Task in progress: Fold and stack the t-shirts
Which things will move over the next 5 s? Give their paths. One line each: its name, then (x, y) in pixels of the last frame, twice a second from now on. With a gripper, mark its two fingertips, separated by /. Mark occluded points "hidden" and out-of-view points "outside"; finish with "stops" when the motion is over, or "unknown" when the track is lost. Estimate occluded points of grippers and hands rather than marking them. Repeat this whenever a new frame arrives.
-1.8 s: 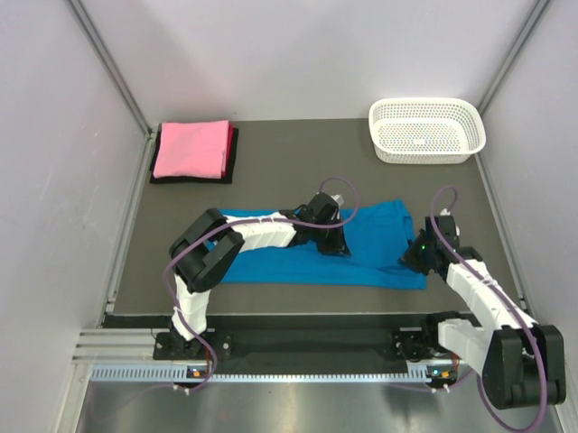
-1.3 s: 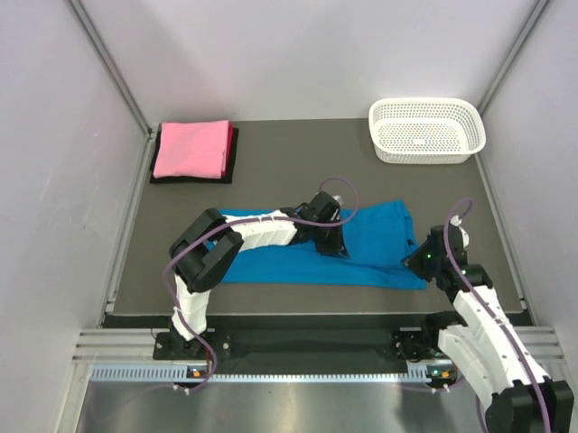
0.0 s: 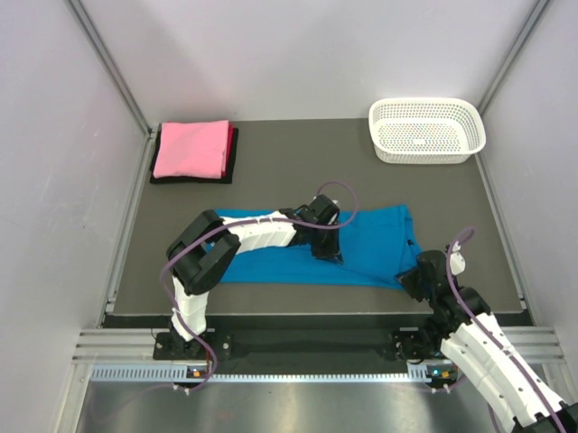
robot's left gripper: (341, 261)/(341, 261) (340, 265)/(340, 265) (331, 263)/(336, 262) (349, 252)/(352, 252) (345, 257)/(349, 257) (338, 246)/(345, 246) (333, 262)/(337, 262) (334, 268)/(334, 268) (339, 268)/(339, 268) (338, 264)/(346, 264) (339, 267)/(346, 267)
robot's right gripper: (398, 277)/(398, 277) (399, 277)/(399, 277) (398, 280)/(398, 280) (398, 278)/(398, 278) (400, 267)/(400, 267) (394, 254)/(394, 254) (394, 251)/(394, 251) (395, 250)/(395, 250) stops

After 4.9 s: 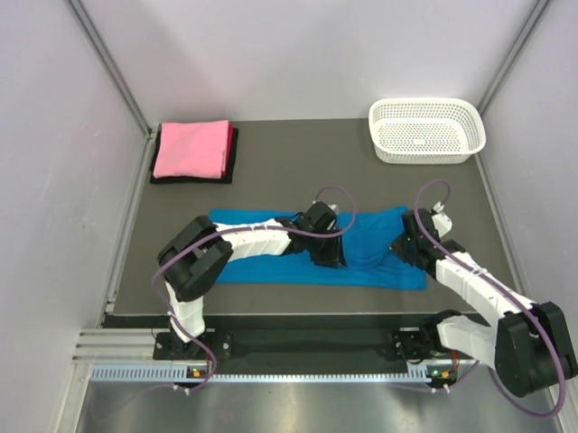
robot's left gripper: (338, 267)/(346, 266) (341, 265)/(350, 265) (344, 265)/(353, 264) (348, 263)/(348, 263) (339, 250)/(339, 250) (342, 241)/(342, 241) (332, 232)/(340, 231) (328, 229)/(335, 229) (284, 215)/(291, 212) stops
robot's right gripper: (394, 247)/(394, 247) (393, 246)/(393, 246) (393, 245)/(393, 245) (393, 245)/(393, 245) (396, 245)/(396, 245) (399, 237)/(399, 237) (399, 225)/(402, 228) (403, 216)/(410, 221) (400, 217)/(406, 220) (400, 223)/(400, 223) (406, 218)/(409, 220)

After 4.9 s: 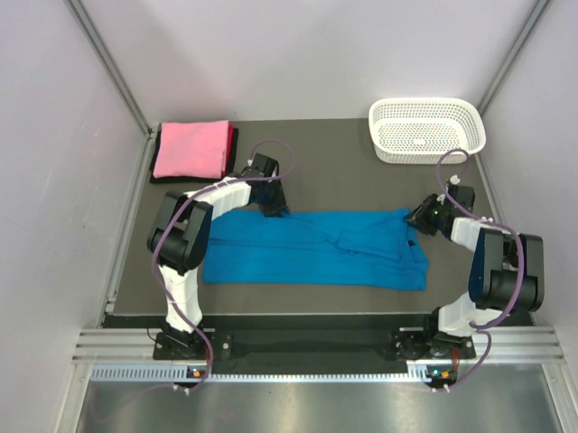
robot's left gripper: (281, 216)/(288, 213) (281, 216)/(288, 213) (281, 216)/(288, 213) (281, 215)/(288, 212) (268, 195)/(278, 192) (224, 227)/(227, 225) (216, 240)/(217, 239) (211, 234)/(211, 234) (209, 241)/(213, 238) (229, 211)/(234, 208) (216, 225)/(220, 222)
robot's right gripper: (406, 219)/(408, 221) (406, 208)/(409, 211) (409, 214)/(409, 214) (412, 214)/(412, 214) (428, 203)/(432, 208) (389, 225)/(393, 229) (394, 238)/(397, 241) (395, 237)/(398, 240) (395, 234)/(399, 237) (397, 220)/(402, 225) (387, 214)/(391, 218)

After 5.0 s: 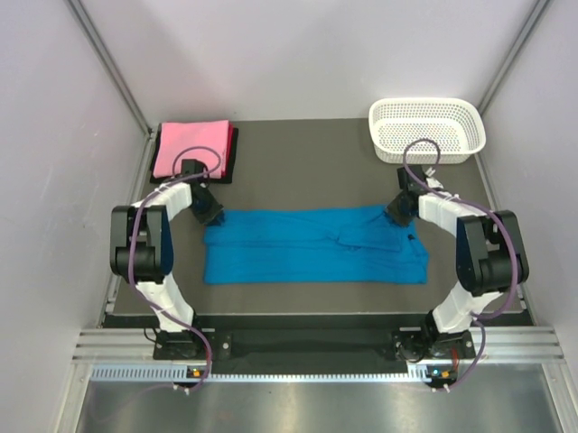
blue t-shirt: (315, 246) (304, 234) (297, 227) (297, 226) (297, 226) (284, 229) (268, 233) (264, 235) (264, 235) (266, 231) (277, 219)
robot's left gripper: (219, 224)/(222, 222) (179, 238)/(182, 235) (181, 230)/(186, 224) (197, 234)/(201, 230) (198, 231)/(198, 231) (186, 238)/(186, 238) (162, 263)/(165, 257) (174, 235)/(188, 220) (190, 216)/(202, 203) (194, 218)/(208, 205) (215, 220)/(230, 210)
robot's right gripper: (388, 216)/(393, 220) (364, 188)/(368, 191) (346, 167)/(351, 171) (349, 169)/(352, 171) (352, 173)/(355, 175) (344, 156)/(353, 161) (355, 195)/(366, 201) (367, 209)/(378, 215) (368, 207)/(376, 212) (361, 181)/(361, 181) (352, 150)/(353, 151)

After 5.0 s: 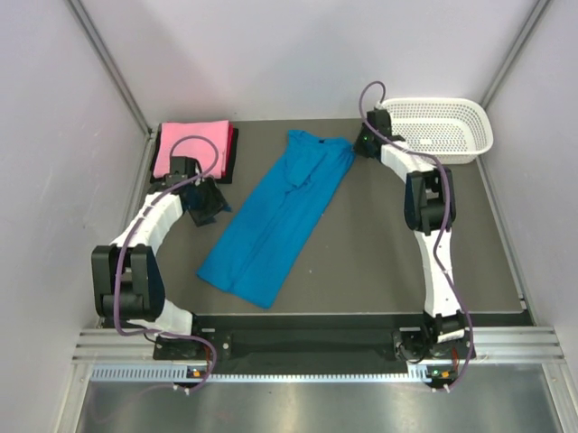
blue t-shirt: (277, 218) (277, 218) (277, 218) (277, 218) (277, 218) (279, 219) (289, 224) (301, 230) stops
robot's left gripper: (216, 220)/(231, 210) (220, 227)/(236, 219) (215, 223)/(230, 214) (213, 224)/(227, 214) (213, 224)/(226, 215) (213, 224)/(226, 215) (220, 231)/(234, 222) (241, 225)/(254, 217) (259, 177)/(269, 171) (268, 158)/(278, 152) (277, 149)/(281, 147)
robot's right gripper: (352, 150)/(354, 150) (347, 142)/(356, 146) (307, 239)/(317, 244) (273, 289)/(281, 294) (266, 299)/(274, 303) (268, 304)/(270, 305) (300, 309)/(300, 309) (345, 313)/(345, 313) (349, 296)/(356, 298) (343, 232)/(352, 234) (332, 238)/(340, 239)

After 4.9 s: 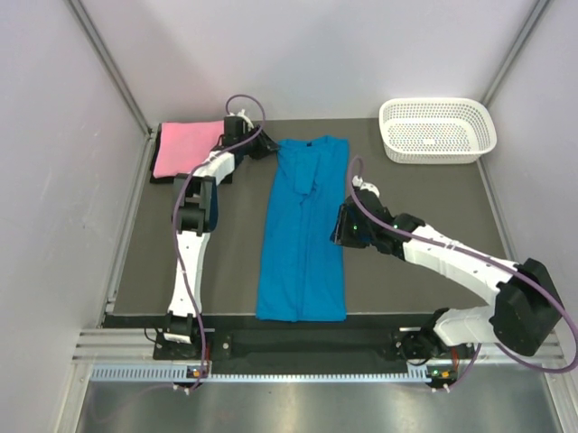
robot's left gripper: (276, 150)/(280, 147) (284, 140)/(284, 140) (279, 133)/(286, 128) (244, 137)/(258, 130) (248, 244)/(261, 240) (253, 281)/(264, 279) (270, 260)/(279, 260) (277, 282)/(286, 282) (286, 283)/(294, 284) (283, 279)/(291, 280) (284, 277)/(294, 278)
robot's right gripper: (333, 237)/(341, 238) (330, 247)/(338, 248) (329, 248)/(337, 249) (334, 243)/(342, 244) (337, 251)/(345, 252) (340, 279)/(349, 280) (331, 211)/(339, 214) (316, 152)/(322, 155) (313, 158)/(318, 160) (314, 155)/(316, 156) (313, 153)/(313, 153)

